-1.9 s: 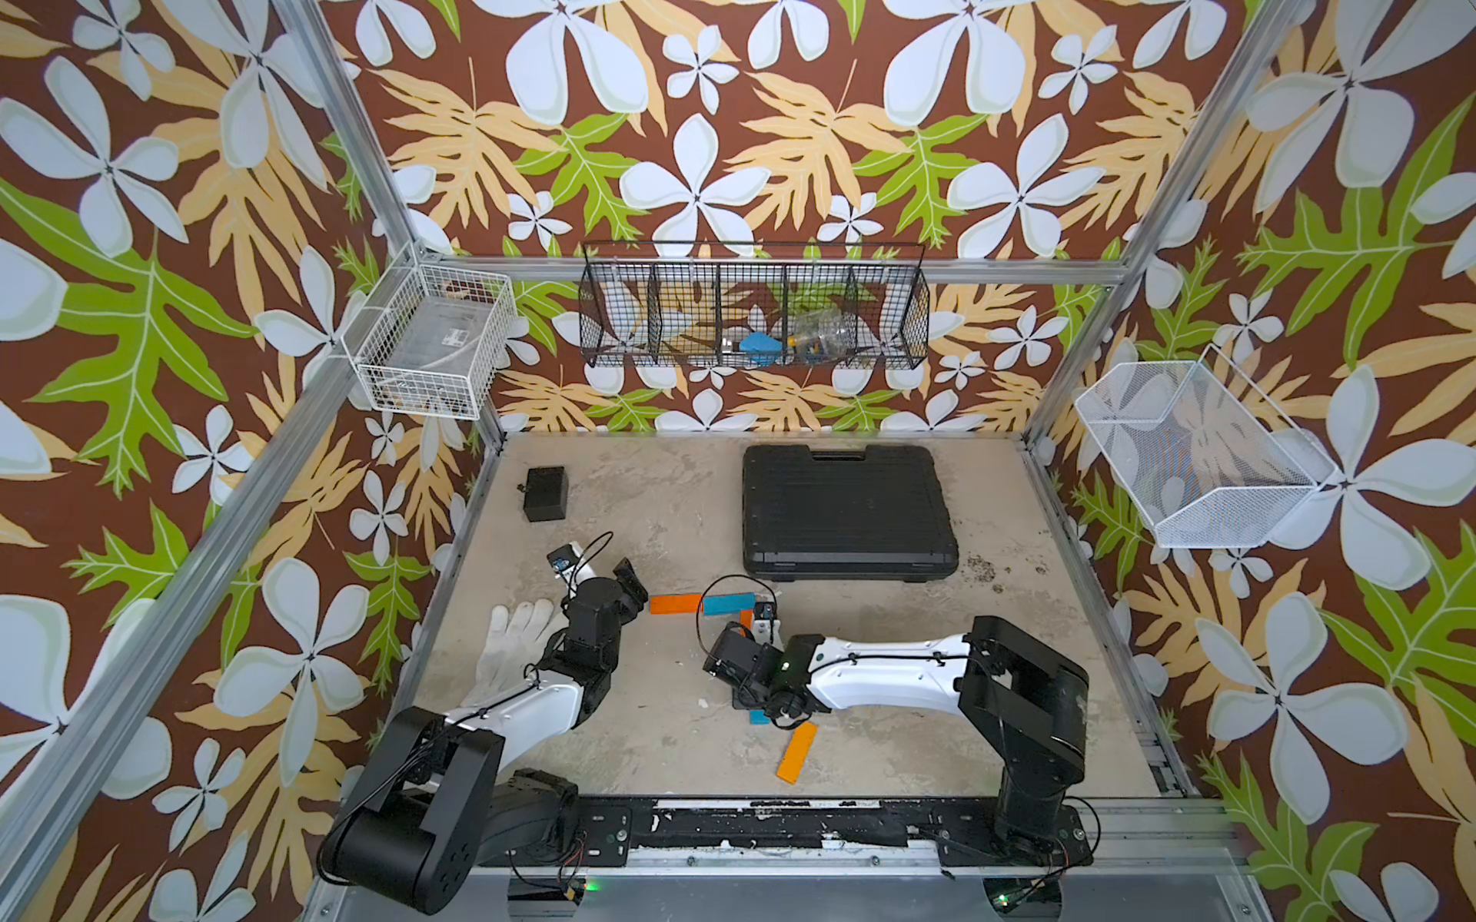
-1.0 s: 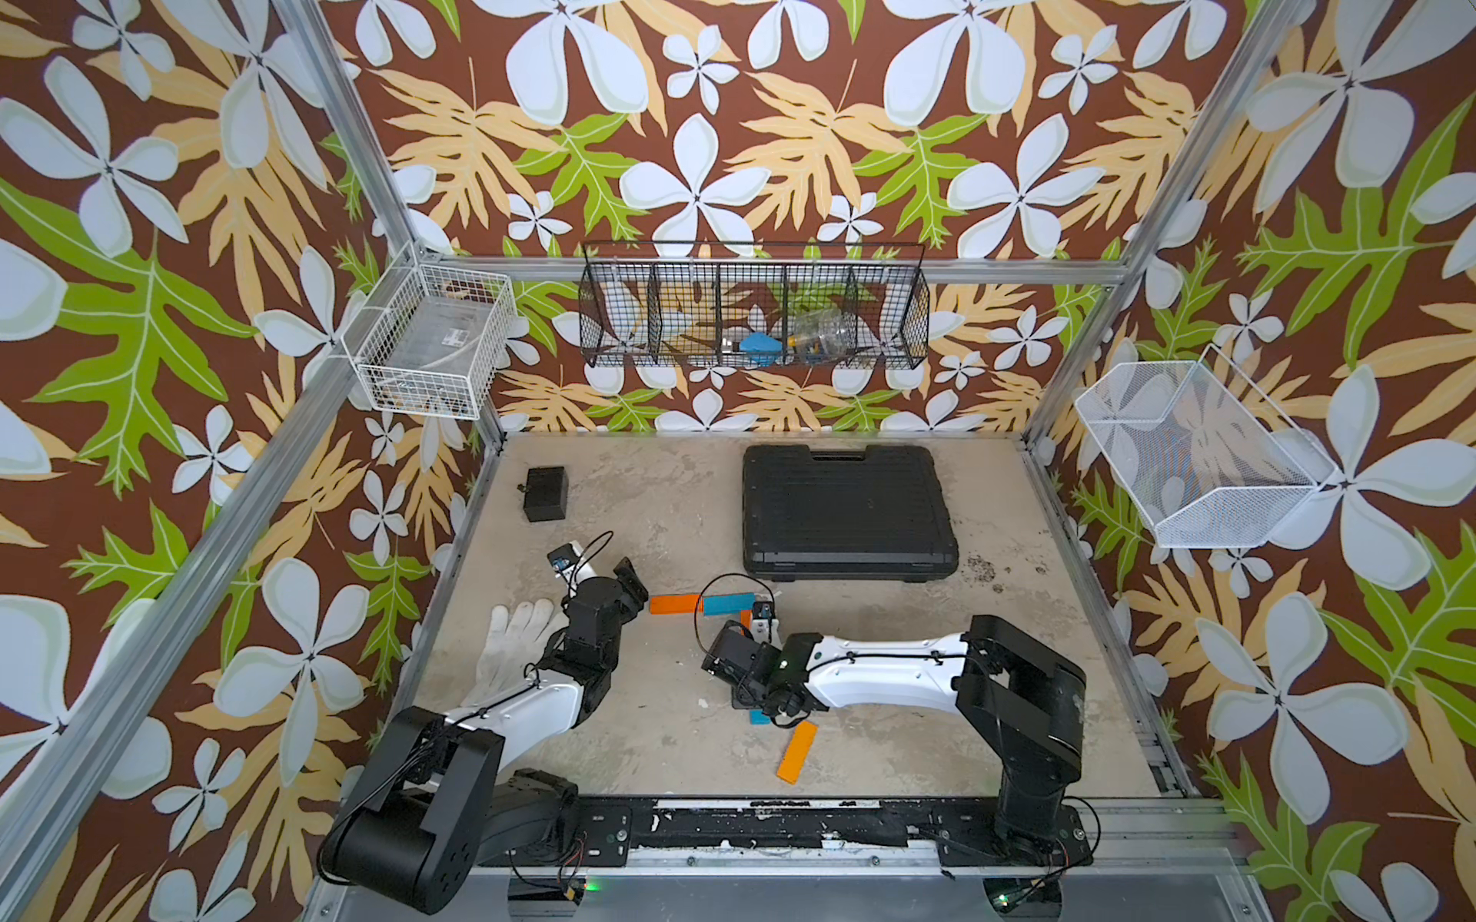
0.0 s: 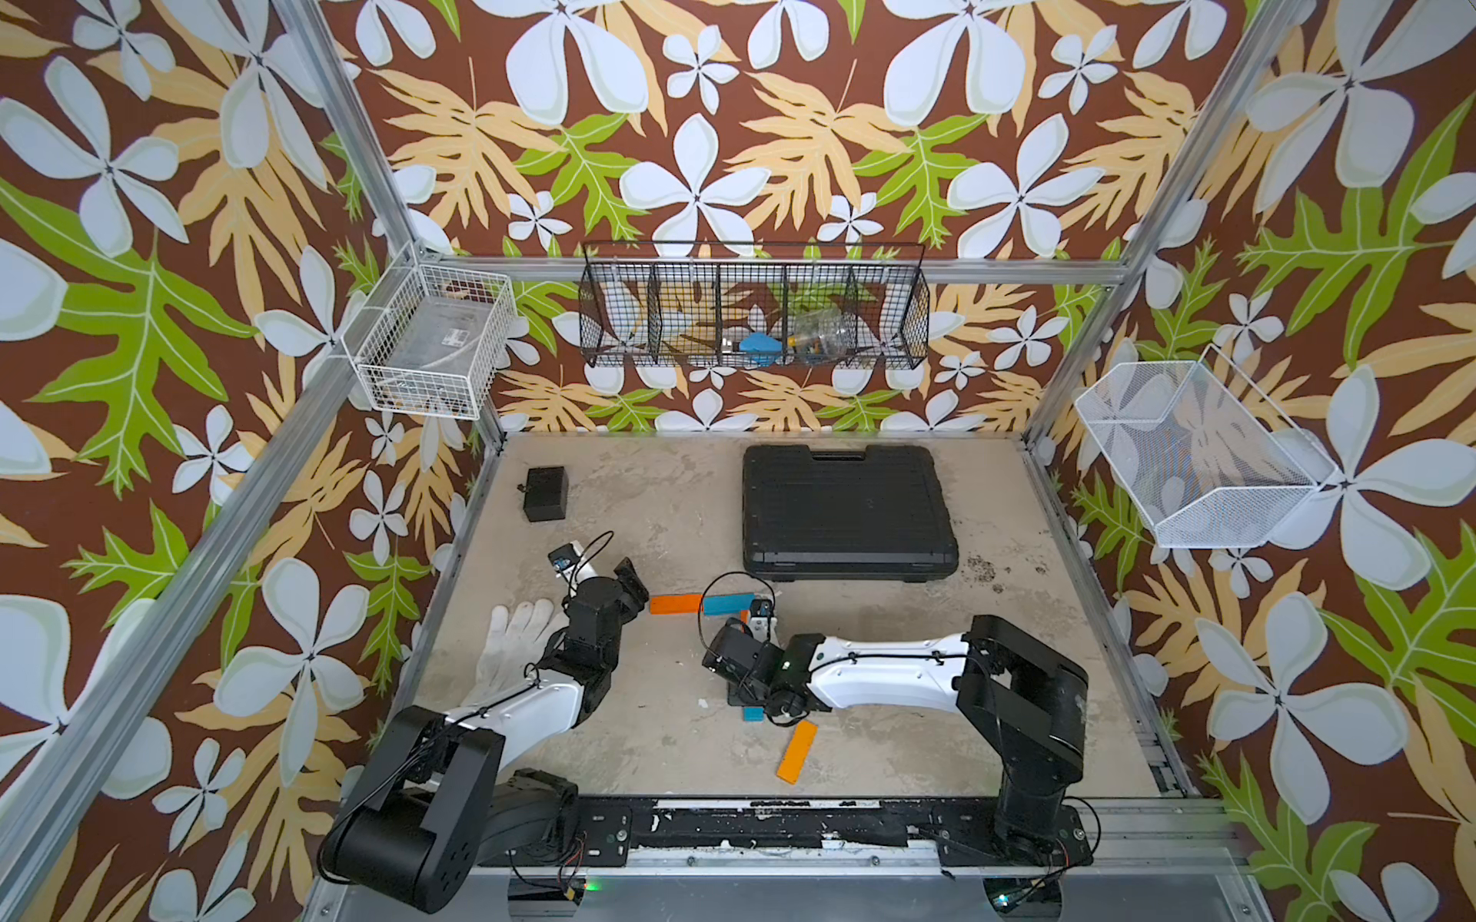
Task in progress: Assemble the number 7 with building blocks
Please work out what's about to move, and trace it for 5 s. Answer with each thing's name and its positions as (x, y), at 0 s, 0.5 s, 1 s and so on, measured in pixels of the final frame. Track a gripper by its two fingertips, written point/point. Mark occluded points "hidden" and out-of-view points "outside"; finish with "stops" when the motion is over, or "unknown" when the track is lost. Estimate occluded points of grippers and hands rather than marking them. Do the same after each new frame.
teal block: (752, 691) hidden hidden hidden hidden hidden hidden hidden hidden hidden (752, 758)
right gripper: (733, 701)/(763, 696) (735, 705)/(765, 701) (737, 710)/(767, 705) (739, 714)/(769, 709) (741, 719)/(771, 714) (743, 721)/(773, 716) (738, 722)/(777, 713) (723, 739)/(790, 714) (730, 754)/(768, 741) (734, 758)/(779, 746) (737, 763)/(774, 756)

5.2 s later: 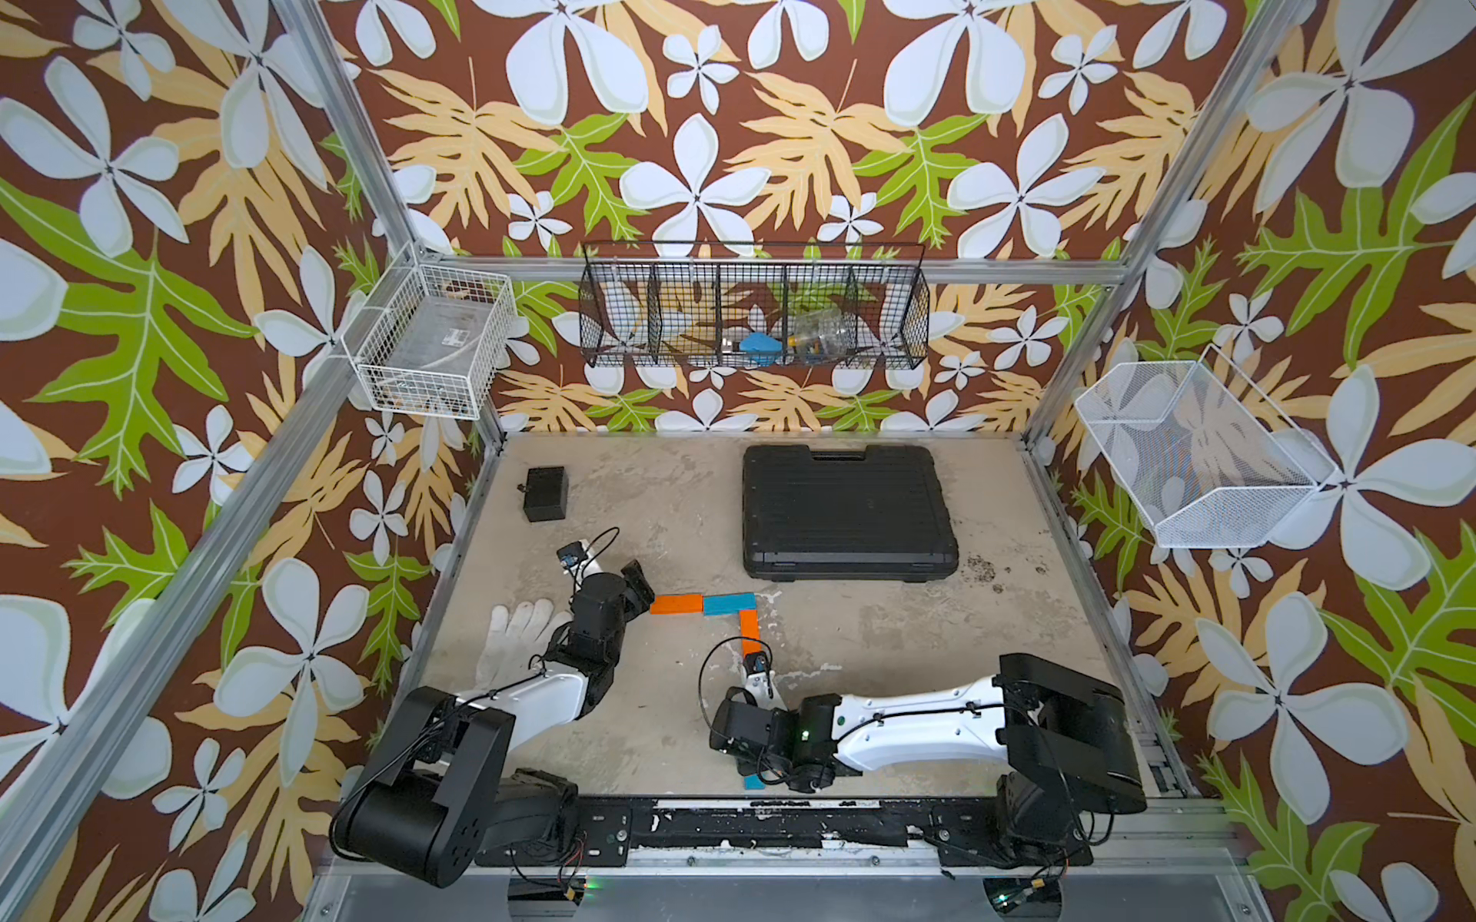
teal block: (752, 758) (757, 750) (759, 735) (756, 733) (757, 730) (758, 725) (752, 705) (752, 704) (755, 697) (758, 697) hidden
right gripper: (738, 765)/(770, 761) (740, 760)/(772, 754) (742, 741)/(772, 736) (738, 723)/(770, 720) (741, 739)/(770, 735) (742, 732)/(772, 727) (736, 710)/(766, 705) stops

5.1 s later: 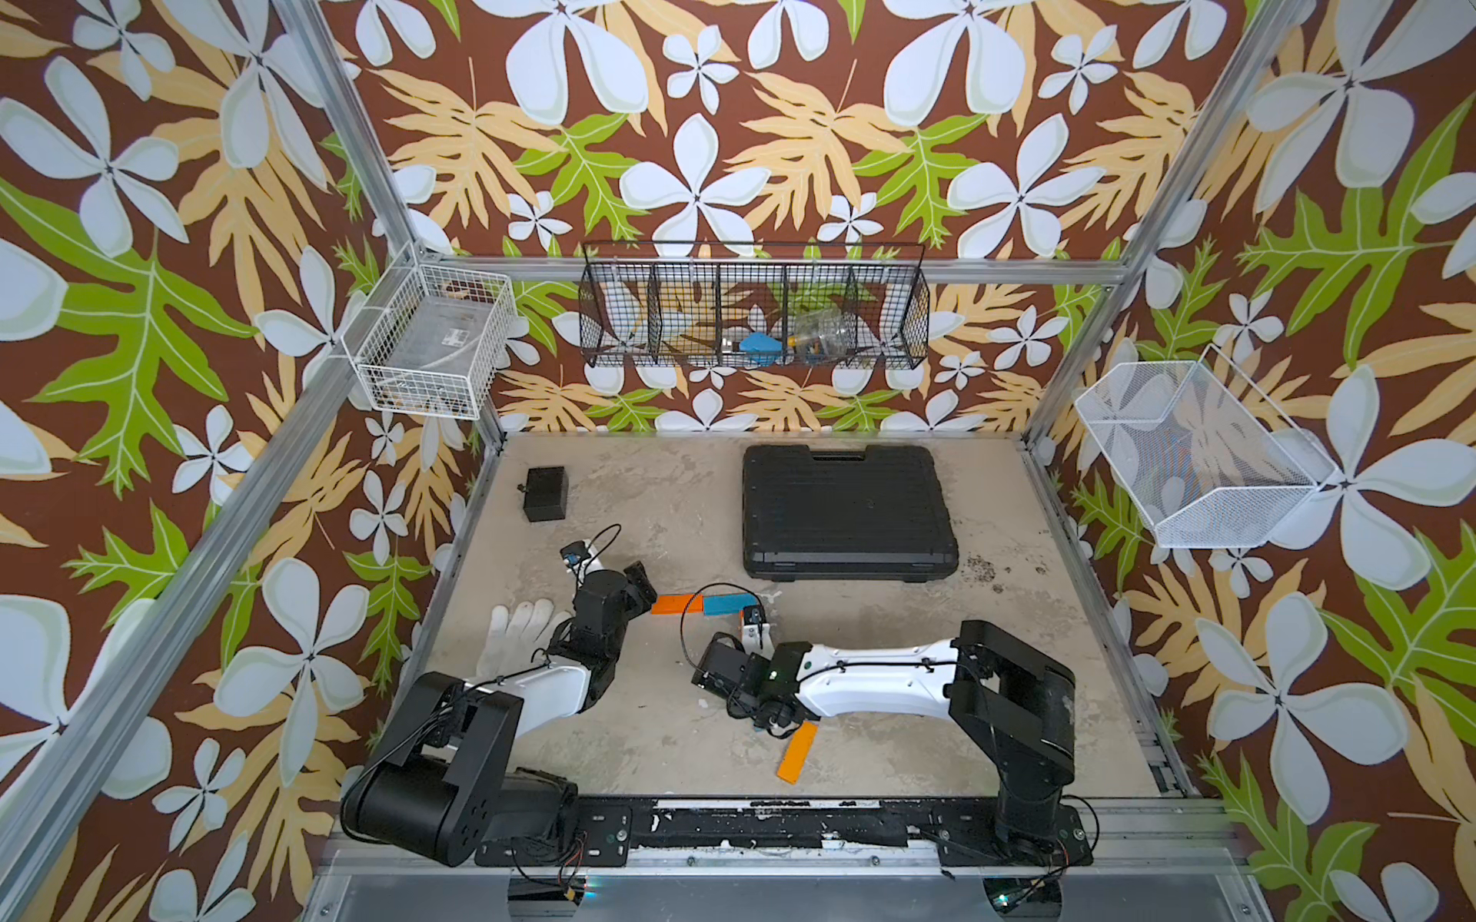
yellow-orange block: (798, 751) (798, 751) (798, 751) (798, 751) (798, 751) (798, 751) hidden hidden (803, 781) hidden hidden
right gripper: (738, 712)/(768, 708) (736, 715)/(766, 710) (736, 710)/(766, 705) (736, 705)/(767, 700) (736, 703)/(768, 698) (736, 703)/(768, 698) (757, 729)/(791, 729) (778, 756)/(813, 761) (786, 771)/(818, 777) (783, 778)/(816, 780) (776, 783)/(809, 783)

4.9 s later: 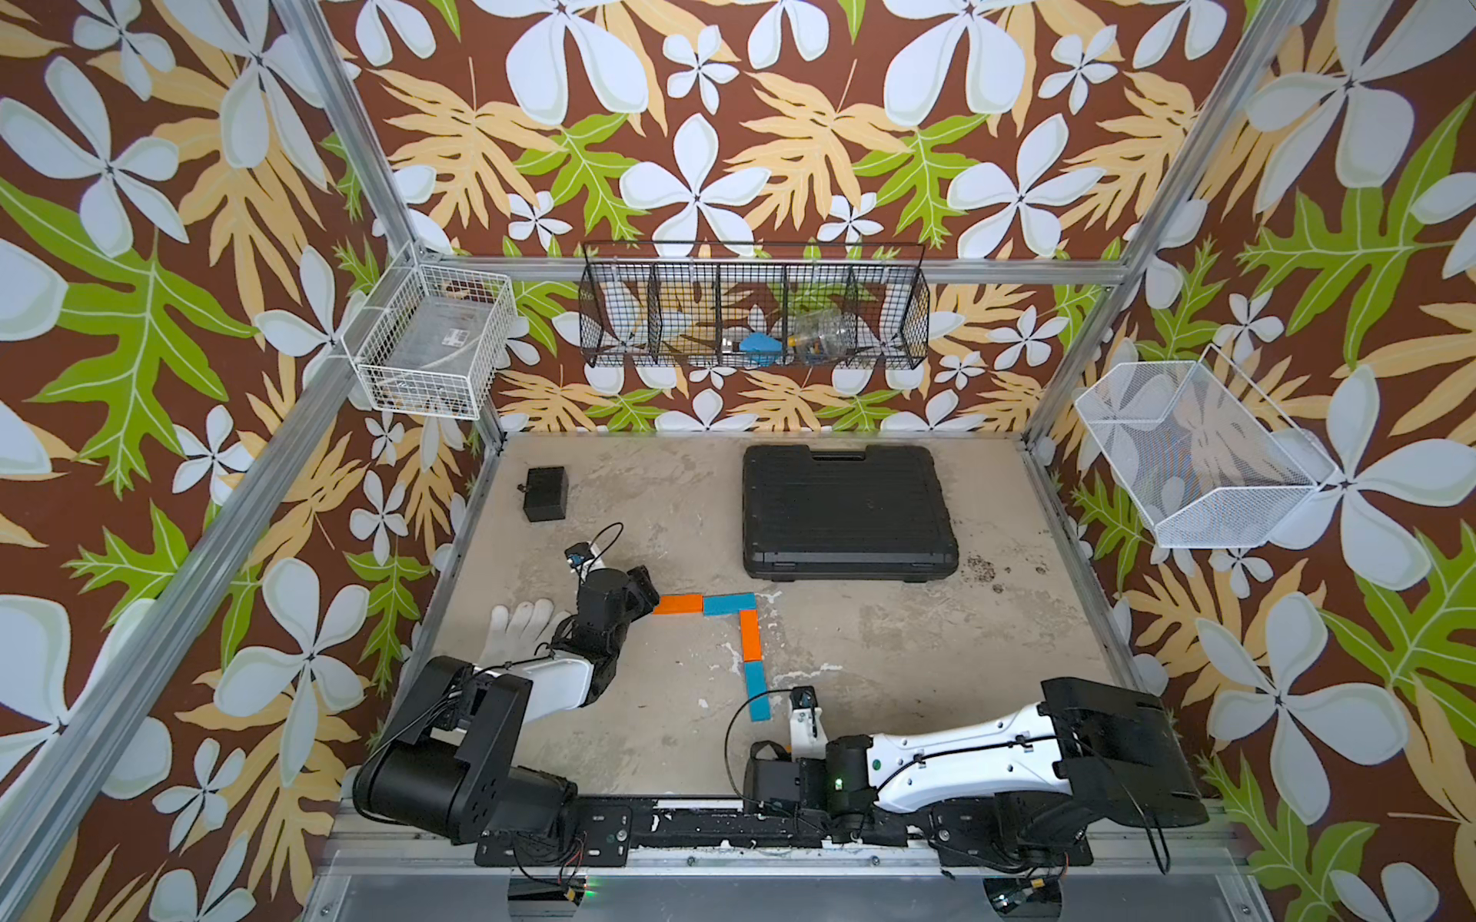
right gripper: (779, 784)/(812, 784) (761, 779)/(793, 776) (753, 774)/(786, 771) stops

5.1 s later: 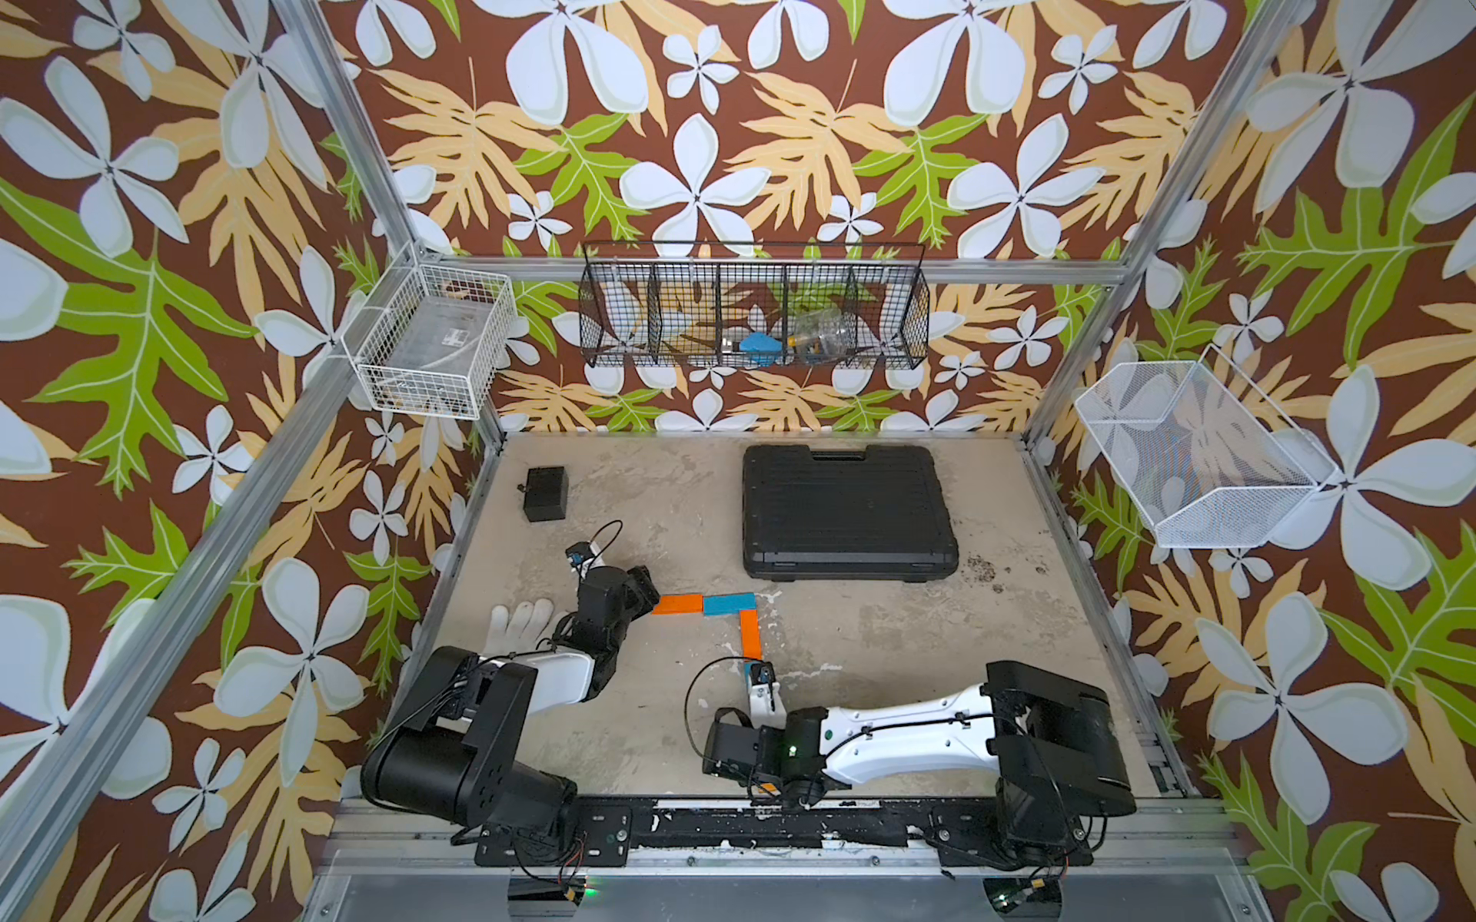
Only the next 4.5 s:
left gripper: (646, 567)/(660, 599) (646, 567)/(660, 599) (646, 567)/(660, 599) (646, 567)/(660, 599) (646, 567)/(660, 599) (644, 566)/(658, 600) (636, 561)/(650, 601) (619, 577)/(633, 624) (620, 570)/(631, 619) (625, 556)/(632, 606)
right gripper: (750, 768)/(779, 765) (750, 767)/(779, 764) (750, 766)/(779, 763) (750, 762)/(779, 760) (750, 760)/(780, 758) (766, 734)/(794, 736) (850, 614)/(853, 634) (932, 586)/(922, 624) (944, 575)/(933, 619) (939, 562)/(929, 609)

